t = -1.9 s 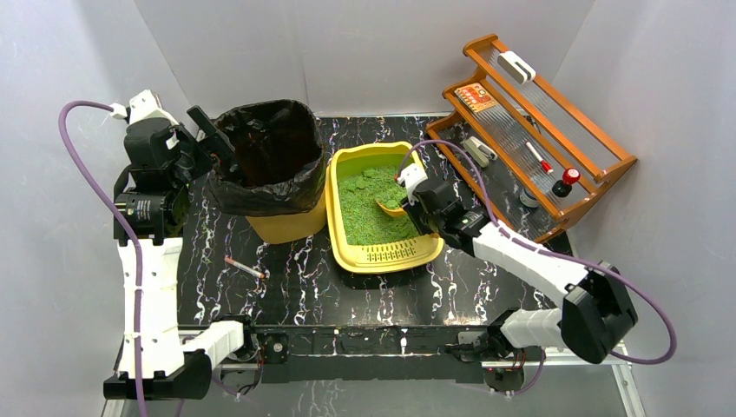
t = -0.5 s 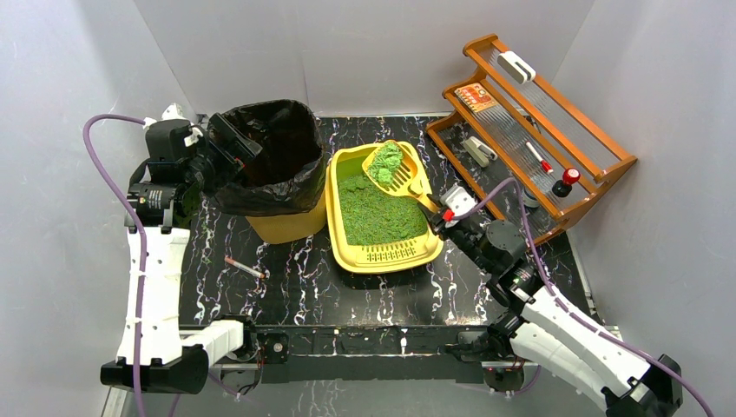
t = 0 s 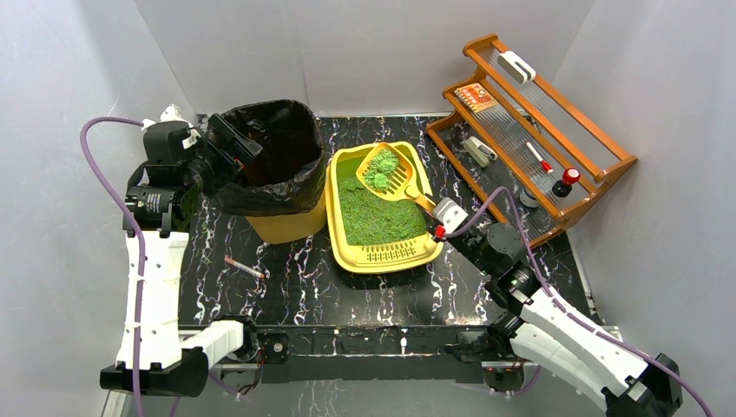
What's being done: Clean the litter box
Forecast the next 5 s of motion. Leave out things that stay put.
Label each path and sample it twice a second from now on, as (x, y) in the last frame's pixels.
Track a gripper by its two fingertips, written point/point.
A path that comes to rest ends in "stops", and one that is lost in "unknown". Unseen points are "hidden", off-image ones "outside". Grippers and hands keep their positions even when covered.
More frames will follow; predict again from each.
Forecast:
green litter clump: (385, 164) (385, 164) (392, 162) (393, 179) (391, 182) (390, 157) (388, 154) (387, 161) (392, 165) (386, 181) (387, 179)
robot's right gripper: (417, 202)/(425, 193) (417, 199)/(425, 190) (417, 201)/(426, 194) (412, 212)/(421, 208) (411, 212)/(420, 207) (418, 191)/(426, 183) (419, 188)/(426, 179) (419, 189)/(427, 180) (412, 202)/(421, 197) (401, 217)/(408, 214) (406, 211)/(413, 207)

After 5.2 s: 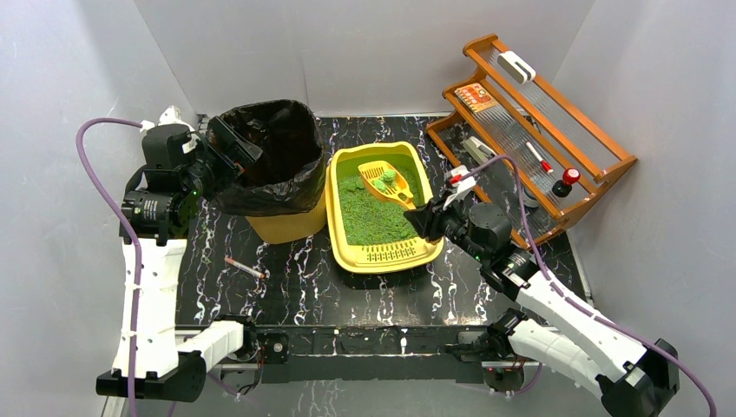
yellow slotted litter scoop: (399, 196) (400, 184) (398, 187) (400, 197) (400, 201) (397, 202) (395, 202) (398, 197) (398, 189) (400, 187) (404, 176)
robot's right gripper: (405, 211)/(413, 207) (415, 199)/(422, 190) (418, 198)/(422, 188) (418, 198)/(424, 188) (408, 214)/(416, 210) (400, 214)/(408, 213) (399, 215)/(407, 216) (400, 212)/(408, 210) (416, 206)/(422, 196) (419, 198)/(423, 189) (420, 203)/(427, 193)

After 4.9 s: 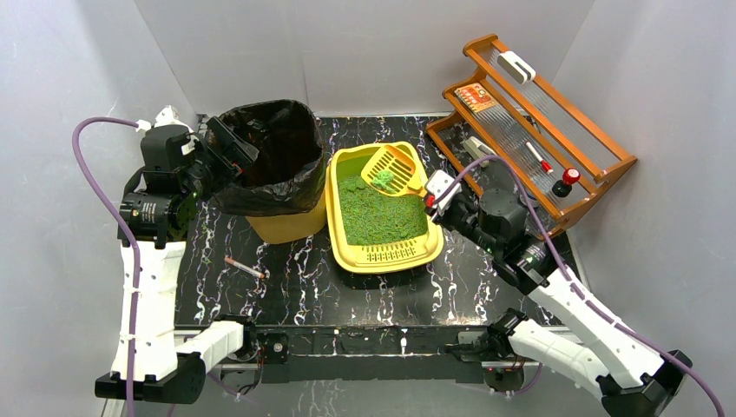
yellow slotted litter scoop: (405, 180) (400, 159) (369, 133) (341, 122) (322, 127) (303, 132) (292, 134) (291, 132) (301, 120) (333, 107) (364, 148)
green litter clump: (385, 175) (376, 155) (347, 133) (321, 125) (306, 134) (292, 143) (285, 155) hidden hidden hidden hidden
green litter clump: (378, 182) (370, 161) (341, 141) (315, 137) (296, 154) (276, 171) (274, 179) hidden hidden hidden hidden
robot's left gripper: (227, 173)/(256, 149) (223, 175)/(253, 151) (226, 170)/(254, 145) (223, 162)/(250, 137) (214, 160)/(241, 134) (215, 163)/(242, 136) (215, 163)/(242, 137) (216, 164)/(243, 138) (220, 171)/(248, 145) stops
robot's right gripper: (422, 198)/(429, 189) (415, 176)/(423, 166) (387, 148)/(392, 136) (355, 129)/(358, 116) (323, 139)/(321, 127) (313, 134)/(308, 127) (313, 137)/(306, 132) (311, 133)/(305, 129) (325, 125)/(323, 115) (370, 123)/(378, 112) (391, 184)/(400, 176)

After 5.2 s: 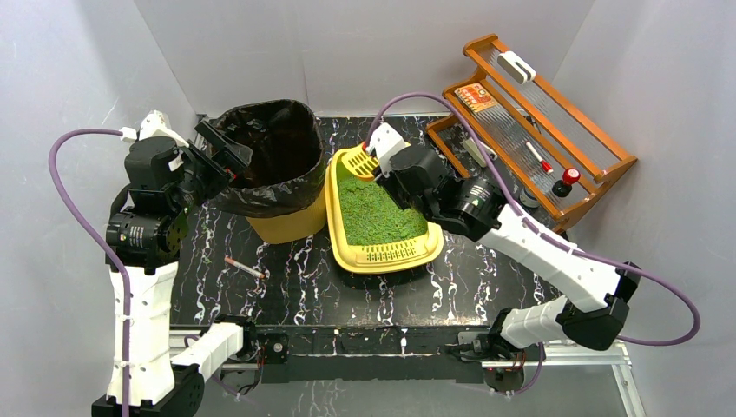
yellow slotted litter scoop: (373, 173) (384, 207) (389, 207) (380, 207) (373, 202) stops
robot's right gripper: (391, 185)/(400, 177) (394, 217)/(402, 210) (396, 214)/(404, 208) (384, 211)/(392, 205) (375, 205)/(382, 199) (379, 201)/(387, 197) (381, 204)/(388, 200) (372, 210)/(379, 205) (383, 208)/(390, 204) (379, 209)/(386, 205) (375, 212)/(381, 207)

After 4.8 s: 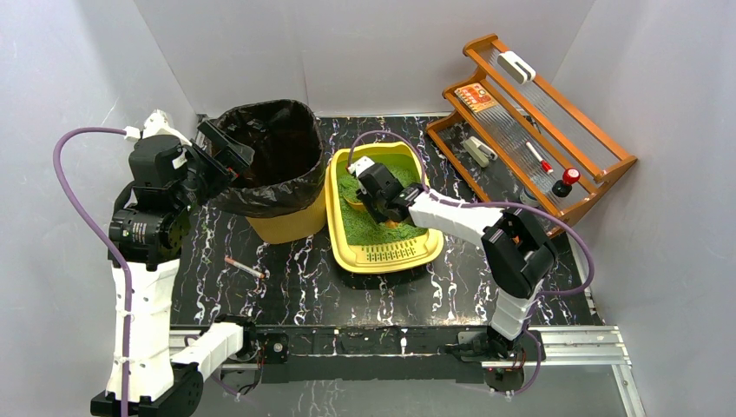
yellow slotted litter scoop: (369, 205) (369, 205) (367, 203) (367, 201) (367, 202) (369, 204) (367, 198) (367, 197) (368, 195) (368, 191) (369, 189)

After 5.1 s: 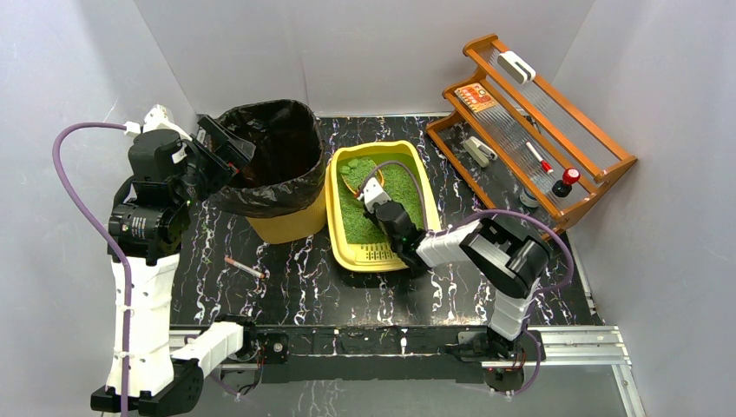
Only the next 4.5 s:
yellow slotted litter scoop: (369, 189) (374, 186) (380, 188) (385, 194) (387, 196) (388, 197) (384, 202) (385, 204) (387, 202) (392, 195)
cluster of small green clumps: (354, 168) (359, 165) (365, 168) (368, 175) (367, 183) (369, 187) (365, 186) (366, 184) (369, 183) (373, 176)
robot's right gripper: (380, 204)/(386, 200) (386, 201)/(392, 197) (393, 202)/(399, 197) (398, 207)/(404, 202) (406, 207)/(411, 201) (409, 208)/(413, 201) (396, 222)/(402, 216) (394, 219)/(400, 215) (395, 218)/(402, 214) (409, 205)/(414, 199)

